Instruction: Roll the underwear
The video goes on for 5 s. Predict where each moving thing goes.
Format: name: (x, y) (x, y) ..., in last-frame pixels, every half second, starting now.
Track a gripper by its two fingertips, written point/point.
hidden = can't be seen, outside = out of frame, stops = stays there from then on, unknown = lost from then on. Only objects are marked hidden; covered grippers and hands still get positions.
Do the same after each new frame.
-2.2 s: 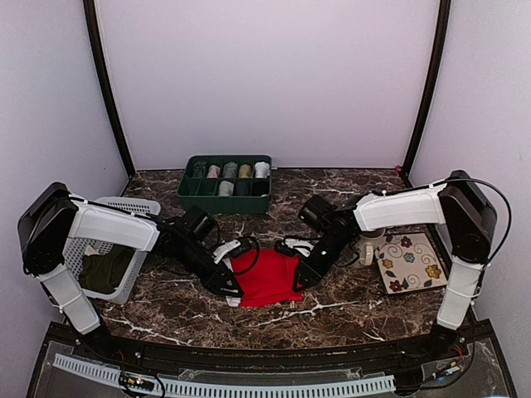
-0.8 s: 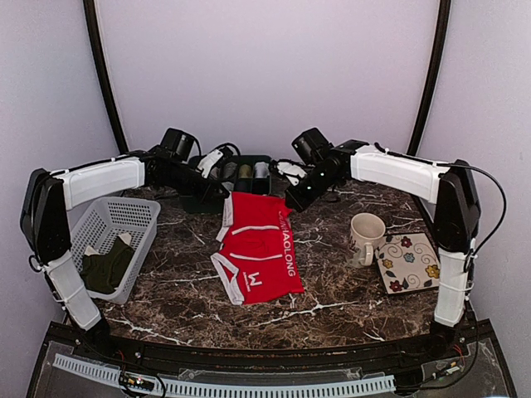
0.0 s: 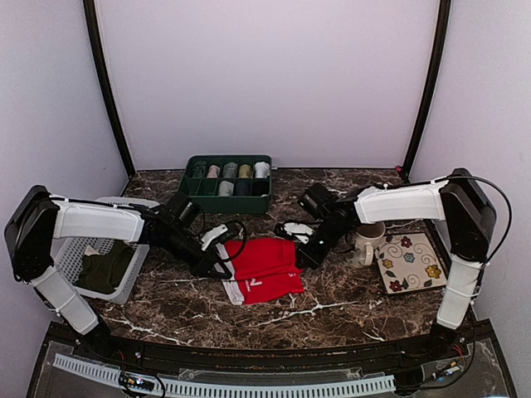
robot's left gripper: (229, 275)/(229, 276) (230, 284)/(230, 284) (230, 289)/(232, 293) (234, 282)/(237, 290) (251, 287)/(254, 297) (246, 296)/(247, 298) (242, 289)/(242, 290) (235, 306)/(235, 306) stops
robot's right gripper: (298, 265)/(298, 264) (299, 269)/(299, 268) (301, 283)/(303, 279) (297, 274)/(301, 269) (301, 286)/(304, 282) (304, 290)/(304, 290) (305, 289)/(305, 288) (300, 288)/(304, 284) (292, 290)/(298, 284) (296, 296)/(298, 293) (296, 292)/(301, 285)

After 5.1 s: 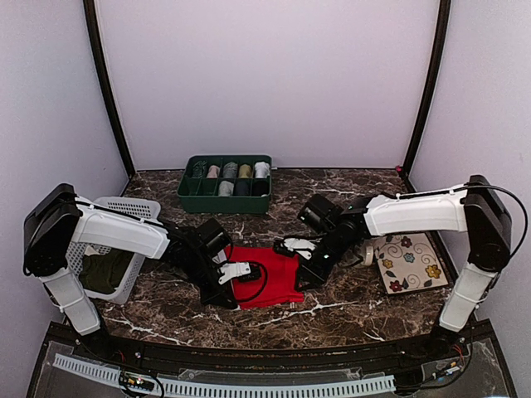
robot's left gripper: (235, 307)/(235, 307) (235, 307)/(235, 308) (235, 306)/(235, 307) (235, 307)/(235, 307) (231, 306)/(232, 310) (215, 238)/(232, 267) (233, 206)/(254, 210) (234, 233)/(247, 231) (234, 247)/(241, 247) (227, 245)/(228, 245) (217, 258)/(218, 258)
robot's right gripper: (296, 289)/(302, 280) (293, 295)/(297, 287) (297, 295)/(297, 294) (296, 294)/(296, 294) (296, 309)/(298, 304) (282, 256)/(304, 229) (261, 208)/(289, 201) (264, 250)/(287, 248) (274, 266)/(297, 263) stops

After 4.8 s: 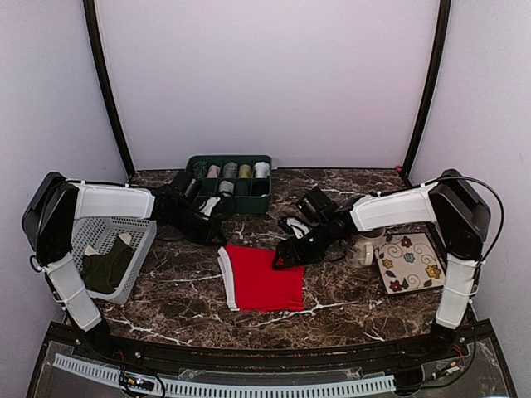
robot's left gripper: (224, 244)/(225, 244) (217, 253)/(221, 254) (214, 239)/(223, 242) (231, 279)/(235, 280) (213, 282)/(216, 283) (207, 255)/(213, 268) (202, 255)/(209, 270) (202, 258)/(207, 273) (213, 295)/(213, 307) (220, 303)/(219, 317) (222, 307)/(222, 309)
robot's right gripper: (274, 266)/(296, 263) (271, 266)/(293, 263) (267, 248)/(282, 245) (277, 292)/(282, 289) (269, 302)/(275, 297) (285, 292)/(289, 273) (286, 318)/(286, 300) (281, 312)/(281, 309) stops

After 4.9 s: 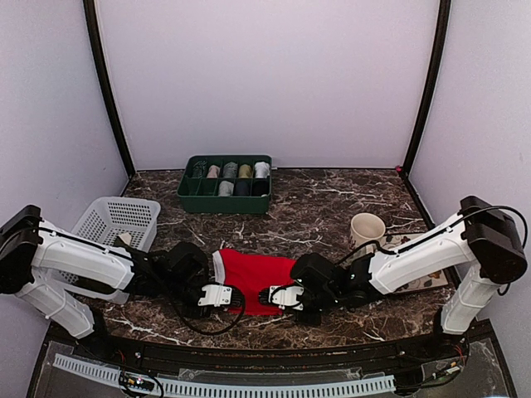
red underwear with white trim: (255, 284) (254, 296) stops
robot's left gripper: (222, 307)/(222, 309) (215, 317)/(215, 319) (220, 288)/(219, 290) (222, 284)/(222, 285) (219, 288)/(219, 289) (226, 279)/(227, 280) (217, 267)/(220, 274) (215, 261)/(218, 268) (221, 272)/(225, 278) (224, 283)/(227, 286) (220, 283)/(226, 289)
robot's right gripper: (285, 310)/(285, 309) (286, 317)/(286, 316) (284, 285)/(285, 285) (285, 285)/(286, 284) (287, 296)/(287, 295) (291, 294)/(291, 293) (290, 292)/(294, 284) (286, 271)/(292, 262) (288, 296)/(291, 291) (290, 303)/(293, 299) (292, 304)/(295, 301)

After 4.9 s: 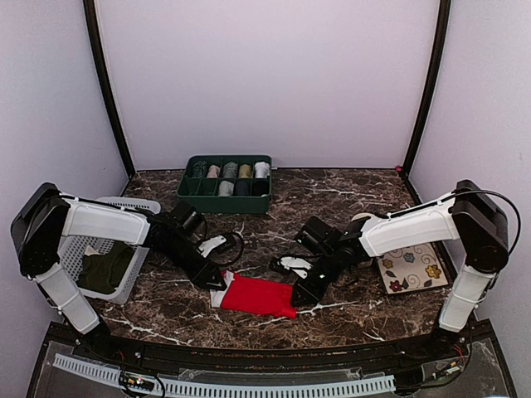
robot's left gripper: (219, 282)/(225, 288) (227, 283)/(228, 284) (227, 268)/(227, 268) (226, 260)/(231, 264) (209, 272)/(216, 276) (209, 296)/(215, 297) (213, 261)/(219, 262) (219, 268)/(225, 271) (239, 288)/(245, 291) (224, 261)/(238, 272) (188, 242)/(212, 253)
robot's right gripper: (292, 304)/(294, 301) (293, 303)/(295, 301) (296, 304)/(297, 302) (293, 302)/(297, 297) (277, 275)/(282, 270) (286, 281)/(288, 279) (274, 305)/(275, 303) (279, 303)/(282, 300) (262, 309)/(264, 308) (269, 307)/(273, 304) (225, 287)/(231, 286)

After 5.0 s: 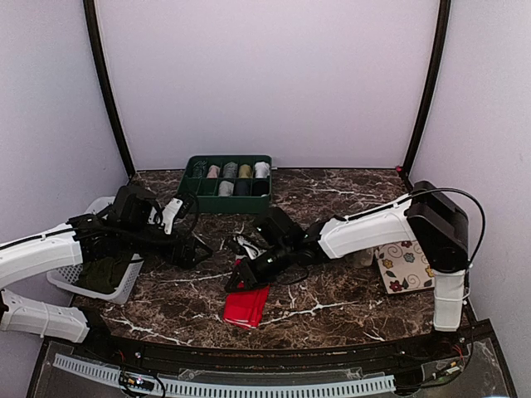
robot's left gripper: (189, 242)/(212, 253) (216, 278)/(224, 312) (236, 303)/(231, 333) (248, 311)/(246, 321) (242, 309)/(242, 313) (251, 302)/(250, 304) (253, 308)/(253, 309) (252, 308)/(252, 309) (239, 282)/(240, 288) (222, 278)/(224, 298) (236, 300)/(234, 320)
robot's right gripper: (227, 290)/(232, 290) (255, 310)/(257, 309) (256, 311)/(257, 310) (256, 311)/(257, 311) (265, 305)/(271, 301) (272, 309)/(281, 293) (262, 322)/(268, 300) (263, 316)/(266, 307) (260, 308)/(260, 307) (253, 309)/(254, 308) (251, 309)/(251, 309)

